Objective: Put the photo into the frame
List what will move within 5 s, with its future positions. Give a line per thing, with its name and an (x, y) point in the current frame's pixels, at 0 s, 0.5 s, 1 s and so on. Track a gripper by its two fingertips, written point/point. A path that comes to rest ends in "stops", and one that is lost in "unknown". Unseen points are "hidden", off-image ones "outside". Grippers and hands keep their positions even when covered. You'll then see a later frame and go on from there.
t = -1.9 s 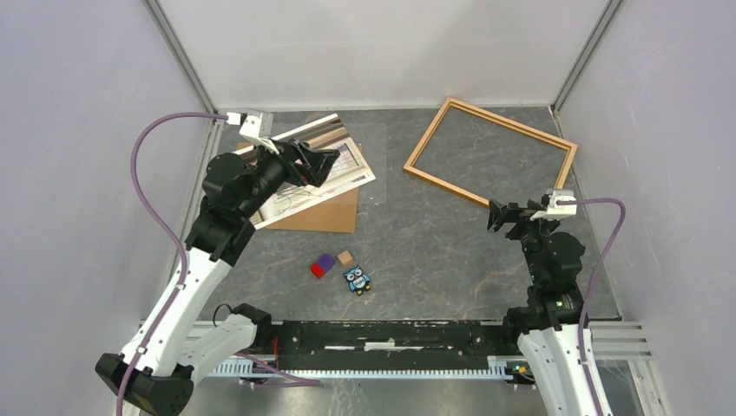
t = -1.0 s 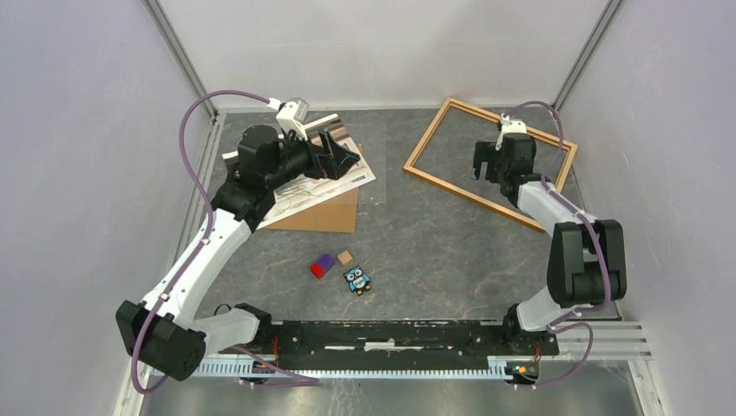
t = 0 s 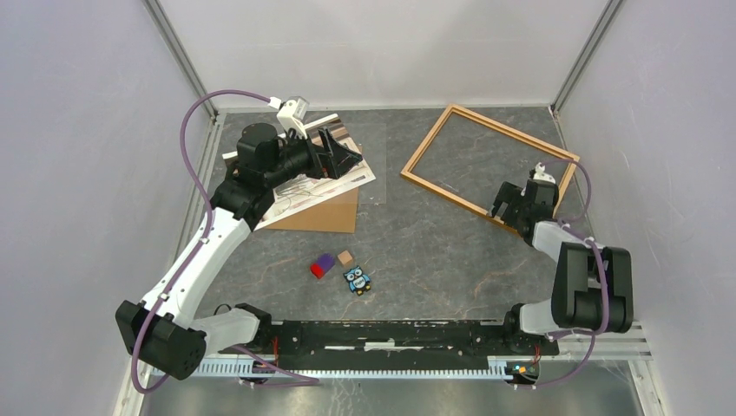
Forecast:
wooden picture frame: (492, 169) (495, 180) stops
clear plastic sheet: (325, 162) (325, 162) (325, 162) (325, 162) (325, 162) (325, 162) (325, 162) (325, 162) (325, 162) (328, 154) (403, 155)
robot's left gripper: (336, 153)/(360, 156) (337, 153)/(361, 156) (337, 154)/(361, 156) (359, 169)/(382, 175) (351, 167)/(378, 173) (318, 161)/(343, 151) (312, 183)/(330, 164) (314, 184)/(331, 165) (317, 183)/(334, 164) (320, 174)/(336, 155) (351, 151)/(366, 140)
robot's right gripper: (490, 209)/(518, 221) (480, 226)/(508, 237) (468, 233)/(498, 236) (406, 199)/(429, 204) (385, 177)/(403, 187) (378, 179)/(394, 188) (374, 180)/(388, 189) (371, 180)/(382, 191) (365, 181)/(372, 187) (372, 178)/(372, 178) (441, 171)/(441, 171)

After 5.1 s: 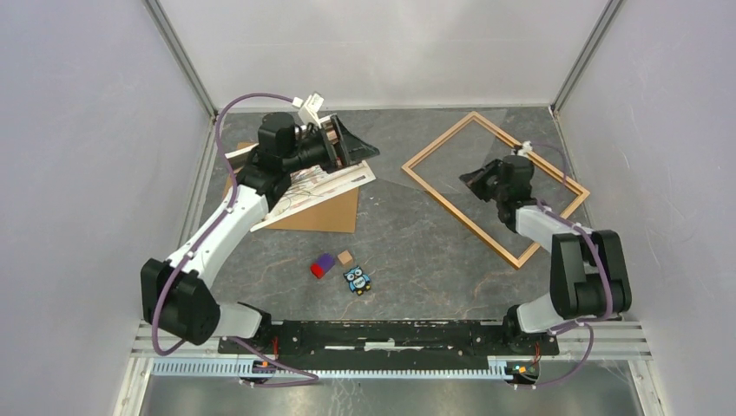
clear plastic sheet: (432, 156) (465, 160) (482, 170) (487, 177) (490, 180) (493, 183) stops
robot's left gripper: (361, 158)/(377, 150) (375, 189)/(398, 192) (375, 193)/(399, 199) stops
robot's right gripper: (461, 177)/(461, 177) (501, 185)/(501, 185) (511, 198)/(511, 198) (511, 207)/(511, 207) (511, 212)/(511, 212) (513, 217)/(513, 217) (515, 221)/(515, 221) stops

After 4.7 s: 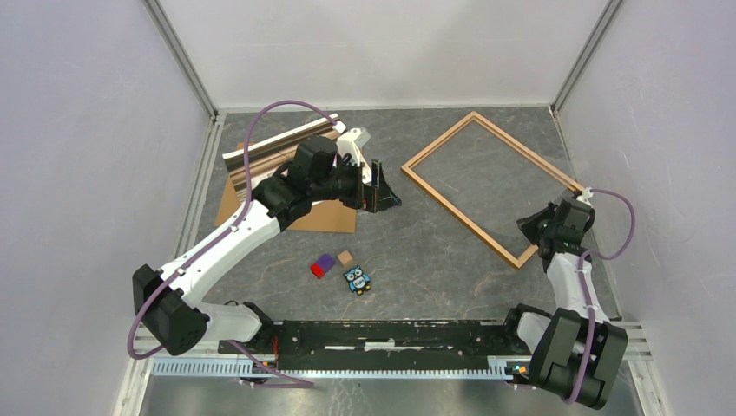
wooden picture frame: (496, 185) (496, 185) (496, 185) (490, 183) (485, 180) (480, 179) (475, 179) stops
clear plastic sheet: (495, 185) (495, 185) (495, 186) (490, 184) (486, 181) (482, 178) (477, 178) (474, 178) (473, 177) (473, 171) (472, 117)
robot's right gripper: (518, 221)/(518, 221) (517, 222)/(517, 222) (515, 224)/(515, 224) (509, 223)/(510, 224) (510, 217)/(510, 217) (505, 219)/(505, 219) (501, 221)/(501, 221) (494, 213)/(505, 223) (499, 208)/(510, 222) (505, 209)/(505, 209) (504, 148)/(504, 148)

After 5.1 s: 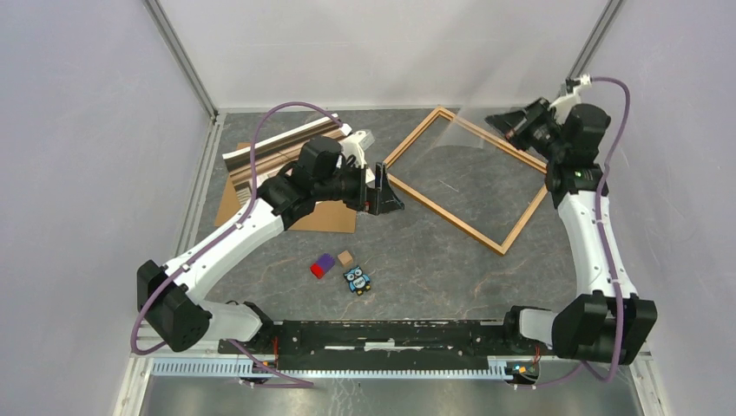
clear plastic sheet: (471, 98) (421, 83) (445, 128) (463, 162) (468, 168) stops
robot's right gripper: (489, 118)/(489, 118) (459, 103)/(459, 103) (477, 177)/(477, 177) (491, 191)/(491, 191) (497, 197)/(497, 197) (497, 201)/(497, 201) (499, 206)/(499, 206) stops

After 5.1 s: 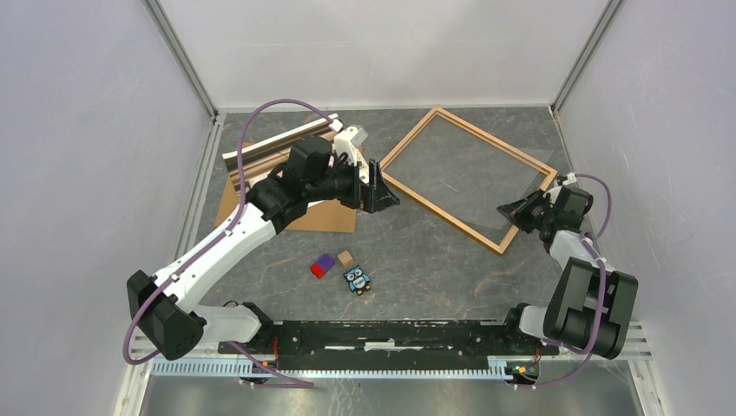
clear plastic sheet: (468, 174) (468, 174) (468, 174) (468, 173) (468, 176) (468, 176) (468, 176) (468, 176) (471, 181) (474, 188) (474, 188)
robot's left gripper: (374, 192)/(399, 200) (374, 192)/(399, 200) (374, 192)/(399, 200) (375, 193)/(399, 201) (377, 193)/(400, 201) (377, 194)/(401, 202) (392, 210)/(415, 221) (372, 206)/(400, 215) (355, 211)/(385, 218) (335, 196)/(365, 197) (280, 191)/(303, 173)
robot's right gripper: (499, 208)/(499, 208) (500, 208)/(500, 208) (501, 209)/(501, 209) (501, 205)/(502, 206) (499, 203)/(508, 211) (516, 204)/(544, 219) (459, 210)/(488, 213) (459, 230)/(488, 233) (471, 236)/(502, 243) (480, 238)/(512, 244) (396, 192)/(421, 188)

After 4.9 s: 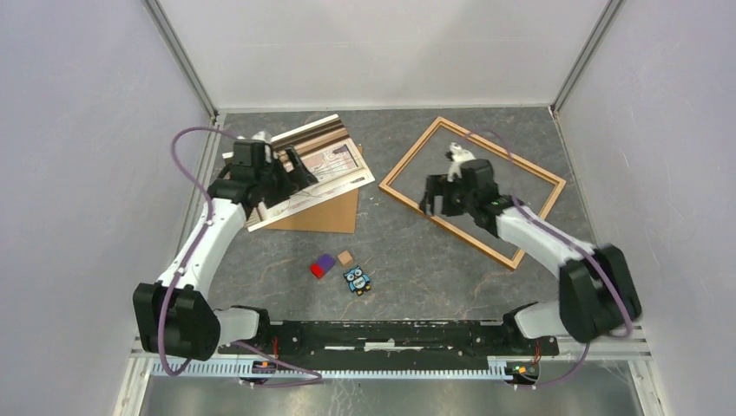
white-bordered photo: (298, 170) (298, 170) (298, 170) (298, 170) (299, 168) (300, 169) (307, 171) (316, 170) stops
robot's left gripper: (291, 194)/(317, 180) (280, 195)/(299, 174) (280, 205)/(299, 184) (280, 206)/(299, 185) (281, 205)/(300, 184) (281, 205)/(300, 184) (285, 203)/(303, 182) (298, 200)/(317, 181) stops
robot's right gripper: (420, 205)/(447, 202) (357, 154)/(378, 150) (353, 162)/(369, 162) (352, 166)/(364, 168) (350, 168)/(360, 174) (352, 162)/(359, 170) (361, 170)/(364, 180) (375, 178)/(381, 186) (369, 193)/(383, 171) (377, 209)/(374, 190) (371, 197)/(365, 182)

